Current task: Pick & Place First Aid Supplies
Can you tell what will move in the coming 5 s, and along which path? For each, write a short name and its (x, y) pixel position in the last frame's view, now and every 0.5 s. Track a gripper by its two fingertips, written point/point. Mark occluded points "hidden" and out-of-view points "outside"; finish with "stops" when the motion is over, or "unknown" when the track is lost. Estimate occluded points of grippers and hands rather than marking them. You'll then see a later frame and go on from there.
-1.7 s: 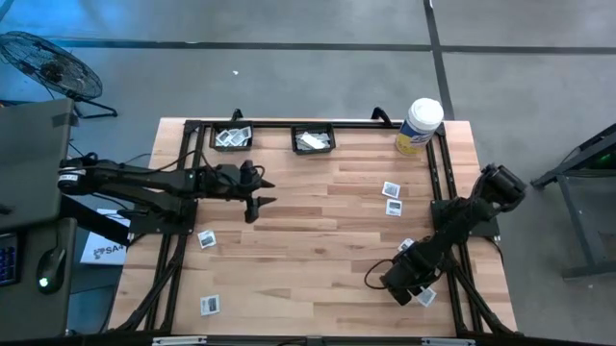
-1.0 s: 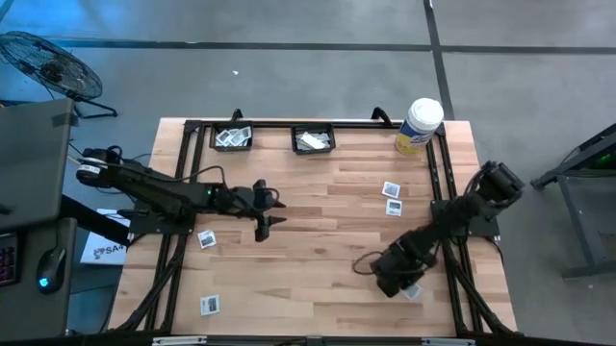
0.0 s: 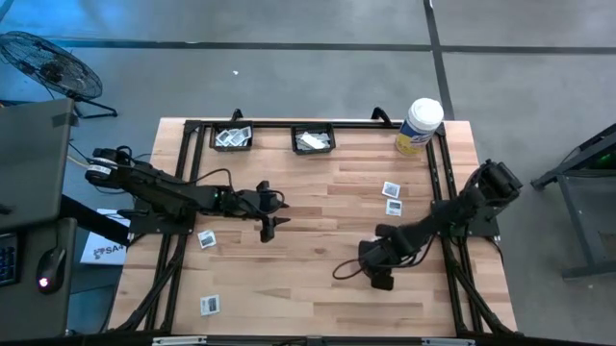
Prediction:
white wipe packet: (376, 245) (375, 244) (374, 245) (366, 249) (350, 253) (332, 248) (323, 245) (318, 245) (276, 189) (250, 146) (240, 137)
robot's left gripper: (289, 208)/(291, 220) (289, 204)/(291, 216) (298, 210)/(299, 222) (308, 230)/(306, 243) (326, 235)/(323, 250) (331, 237)/(324, 256) (327, 247)/(326, 250) (318, 247)/(318, 247) (266, 161)/(266, 161) (229, 131)/(229, 131) (229, 133)/(235, 139)
robot's right gripper: (376, 264)/(377, 256) (377, 259)/(377, 252) (378, 257)/(377, 253) (373, 257)/(373, 257) (350, 265)/(350, 265) (336, 258)/(336, 258) (324, 251)/(324, 251) (324, 252)/(325, 245) (336, 255)/(337, 243) (333, 257)/(334, 247) (343, 248)/(347, 237)

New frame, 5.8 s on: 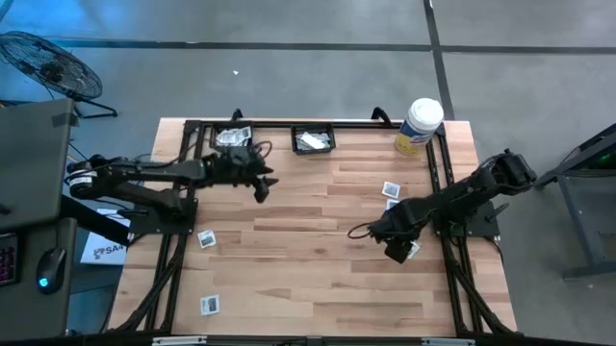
white wipe packet: (408, 248) (409, 247) (405, 244) (385, 235) (357, 224) (351, 216) (345, 210) (341, 215) (338, 221) (334, 225) (332, 227)
robot's left gripper: (274, 170)/(278, 179) (273, 172)/(278, 181) (281, 177)/(285, 187) (298, 190)/(299, 201) (313, 195)/(313, 212) (321, 199)/(321, 215) (332, 196)/(334, 209) (340, 198)/(342, 205) (339, 213)/(339, 213) (332, 230)/(331, 230) (331, 230)/(331, 230)
robot's right gripper: (408, 242)/(412, 235) (407, 242)/(410, 237) (408, 237)/(408, 236) (381, 230)/(381, 230) (360, 215)/(360, 215) (353, 209)/(353, 209) (347, 200)/(347, 200) (345, 202)/(345, 202) (346, 210)/(349, 206) (331, 237)/(333, 224) (334, 232)/(334, 230)

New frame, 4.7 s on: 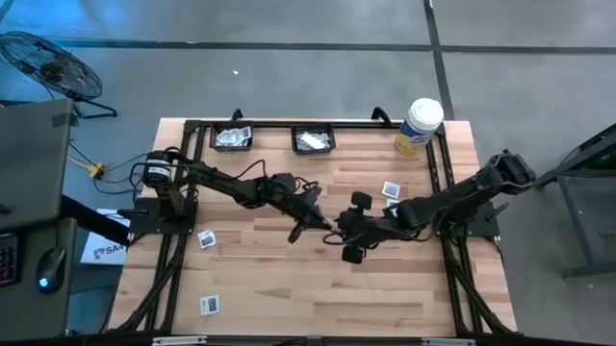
white wipe packet: (333, 226) (331, 227) (317, 217) (273, 158) (259, 140) (255, 136) (247, 135) (239, 137) stops
robot's left gripper: (332, 230)/(332, 230) (330, 230)/(330, 230) (321, 225)/(321, 225) (280, 165)/(280, 165) (259, 132)/(259, 132) (260, 128)/(260, 128) (248, 128)/(248, 128) (238, 136)/(239, 136) (218, 131)/(228, 135) (235, 127)/(245, 133) (265, 169)/(271, 178)
robot's right gripper: (332, 232)/(334, 222) (335, 233)/(335, 232) (337, 236)/(337, 235) (339, 240)/(339, 239) (338, 242)/(338, 241) (338, 242)/(338, 241) (337, 240)/(337, 239) (338, 243)/(338, 241) (343, 234)/(346, 225) (360, 214)/(367, 210) (376, 205)/(381, 199)

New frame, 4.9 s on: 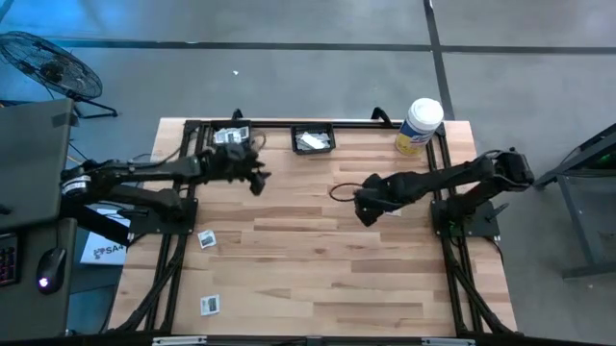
white wipe packet: hidden (391, 189) (391, 189) hidden hidden (326, 217) (320, 225) (318, 225) (319, 227) (288, 181) (248, 139)
robot's left gripper: (264, 164)/(271, 172) (267, 167)/(273, 177) (266, 167)/(272, 177) (269, 169)/(275, 179) (280, 182)/(280, 195) (298, 203)/(295, 217) (320, 219)/(315, 235) (319, 229)/(319, 230) (318, 230)/(318, 230) (298, 189)/(298, 189) (241, 125)/(241, 125)
robot's right gripper: (376, 203)/(383, 198) (380, 195)/(386, 190) (380, 194)/(387, 191) (383, 190)/(385, 189) (368, 198)/(368, 198) (321, 223)/(321, 223) (320, 230)/(320, 230) (319, 226)/(319, 226) (319, 216)/(320, 213) (320, 228)/(321, 224) (323, 236)/(323, 232)

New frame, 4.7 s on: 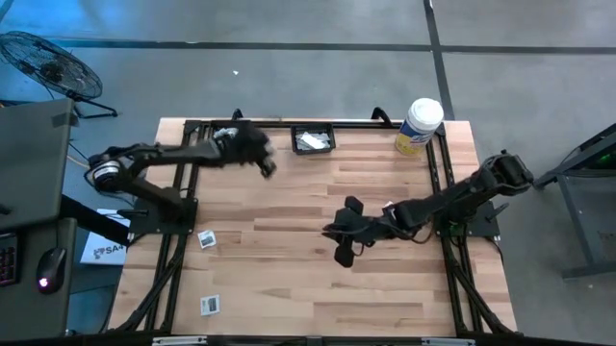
white wipe packet: (269, 151) (234, 132) (227, 136) (224, 136) stops
robot's left gripper: (274, 155)/(274, 155) (239, 129)/(239, 129) (238, 137)/(239, 137) (227, 129)/(234, 132) (217, 117)/(225, 121) (248, 128)/(254, 135) (266, 185)/(267, 194) (276, 194)/(276, 204) stops
robot's right gripper: (321, 234)/(322, 230) (324, 235)/(325, 232) (325, 238)/(326, 235) (325, 239)/(326, 235) (333, 234)/(335, 230) (358, 227)/(360, 224) (387, 225)/(390, 223) (387, 214)/(394, 211) (374, 216)/(380, 213) (362, 230)/(366, 225) (374, 221)/(381, 220)

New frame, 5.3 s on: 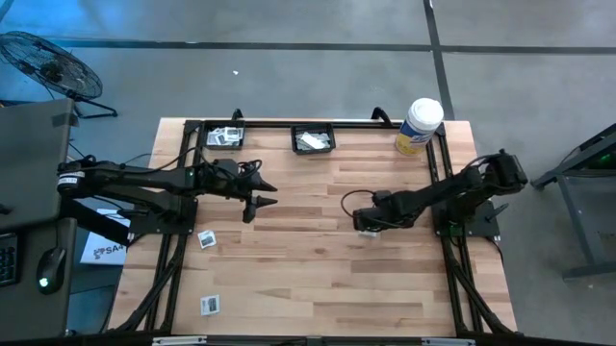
white wipe packet: (369, 229) (369, 230) (369, 230) (368, 230) (357, 225) (338, 218) (331, 219) (328, 225) (326, 232) stops
robot's left gripper: (277, 191)/(277, 201) (277, 191)/(277, 201) (277, 191)/(277, 201) (279, 195)/(278, 206) (303, 200)/(301, 214) (329, 208)/(331, 219) (333, 214)/(333, 218) (329, 223)/(329, 223) (328, 232)/(328, 232) stops
robot's right gripper: (373, 221)/(377, 221) (374, 221)/(378, 221) (373, 225)/(378, 224) (373, 224)/(375, 224) (365, 215)/(365, 215) (337, 208)/(337, 208) (334, 208)/(334, 208) (329, 226)/(331, 223) (327, 234)/(329, 227) (325, 233)/(326, 230) (327, 236)/(327, 236)

